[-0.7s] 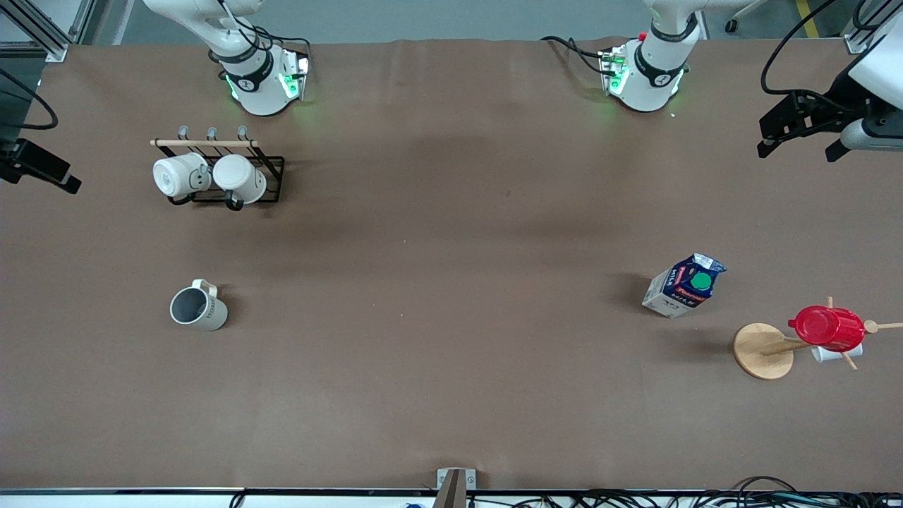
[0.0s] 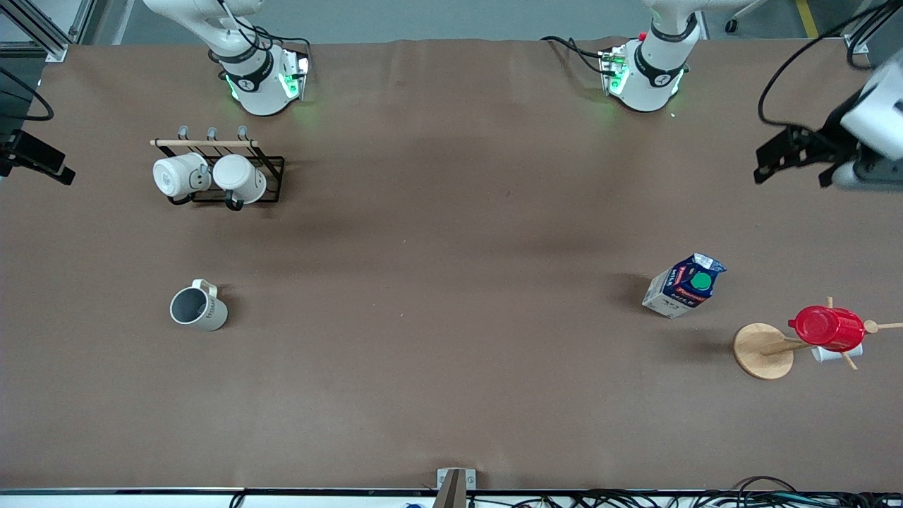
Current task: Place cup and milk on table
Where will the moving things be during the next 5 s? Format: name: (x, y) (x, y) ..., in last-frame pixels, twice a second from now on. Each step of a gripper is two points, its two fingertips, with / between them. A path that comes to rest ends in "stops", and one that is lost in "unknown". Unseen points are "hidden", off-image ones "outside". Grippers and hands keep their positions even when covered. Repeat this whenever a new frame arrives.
grey mug: (199, 306) (199, 306) (199, 306) (199, 306) (201, 304) (232, 295) (313, 278) (401, 270) (438, 265) stops
blue and white milk carton: (681, 286) (681, 286) (681, 286) (681, 286) (683, 286) (684, 283) (681, 278) (635, 274) (584, 274) (533, 266) (505, 259)
robot's left gripper: (757, 181)/(817, 184) (709, 262)/(758, 273) (687, 271)/(733, 284) (679, 270)/(718, 281) (687, 274)/(705, 279) (691, 273)/(708, 278) (690, 264)/(708, 268) (643, 259)/(661, 260) (586, 262)/(604, 261) (534, 254)/(551, 252) (508, 250)/(524, 247)
robot's right gripper: (13, 172)/(72, 179) (53, 213)/(107, 215) (122, 292)/(167, 285) (150, 314)/(190, 301) (168, 313)/(193, 305) (190, 302)/(192, 301) (292, 277)/(293, 277) (382, 264)/(383, 265) (425, 257)/(427, 258) (428, 260)/(430, 261) (409, 263)/(432, 270)

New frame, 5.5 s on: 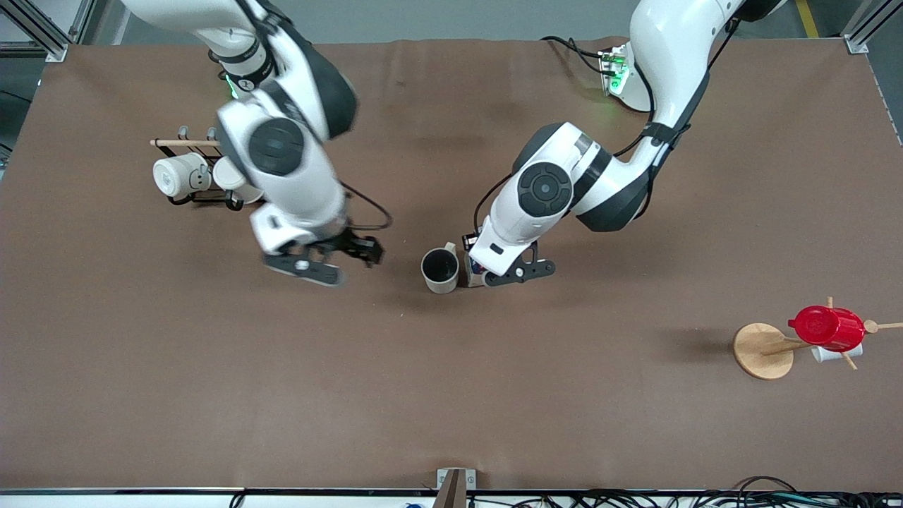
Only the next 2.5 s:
robot's left gripper: (481, 248)/(496, 245) (472, 251)/(499, 246) (562, 274)/(611, 262) (708, 232)/(771, 233) (746, 175)/(811, 178) (762, 147)/(825, 149)
robot's right gripper: (322, 249)/(366, 261) (167, 233)/(219, 245) (33, 209)/(91, 212) (40, 201)/(97, 207) (49, 199)/(106, 204) (49, 199)/(106, 204)

